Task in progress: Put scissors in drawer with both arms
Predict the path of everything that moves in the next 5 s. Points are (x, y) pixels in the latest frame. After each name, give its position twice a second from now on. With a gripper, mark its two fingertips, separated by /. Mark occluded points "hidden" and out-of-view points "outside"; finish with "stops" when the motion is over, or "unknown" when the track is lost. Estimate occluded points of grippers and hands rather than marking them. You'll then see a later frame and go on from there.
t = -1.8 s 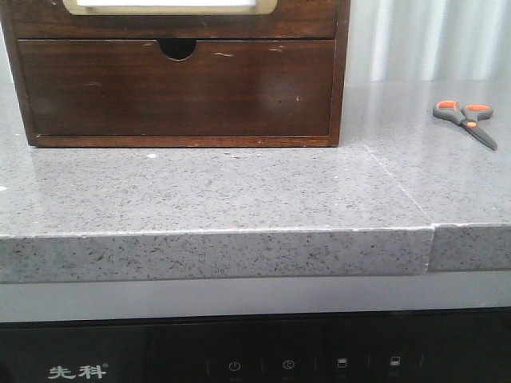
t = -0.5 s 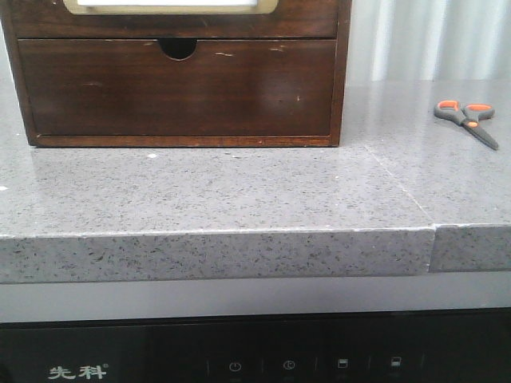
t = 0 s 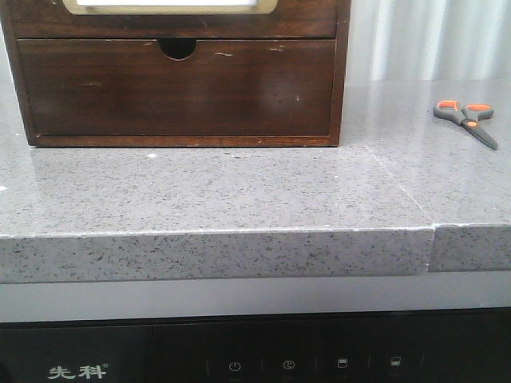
wooden drawer with white handle: (174, 18) (174, 18) (174, 18) (174, 18) (174, 18) (174, 18) (174, 18) (175, 19) (180, 24) (184, 28) (187, 30)
left gripper: outside outside outside outside outside (75, 48)/(70, 0) (108, 27)/(104, 0) (108, 22)/(106, 0) (83, 42)/(79, 0) (58, 63)/(53, 0) (26, 74)/(19, 0)

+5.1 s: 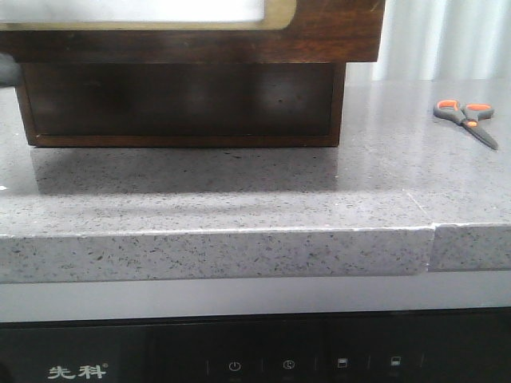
right gripper: outside outside outside outside outside (496, 109)/(509, 108) (470, 121)/(501, 121) (463, 129)/(494, 129) (471, 133)/(490, 132) outside outside

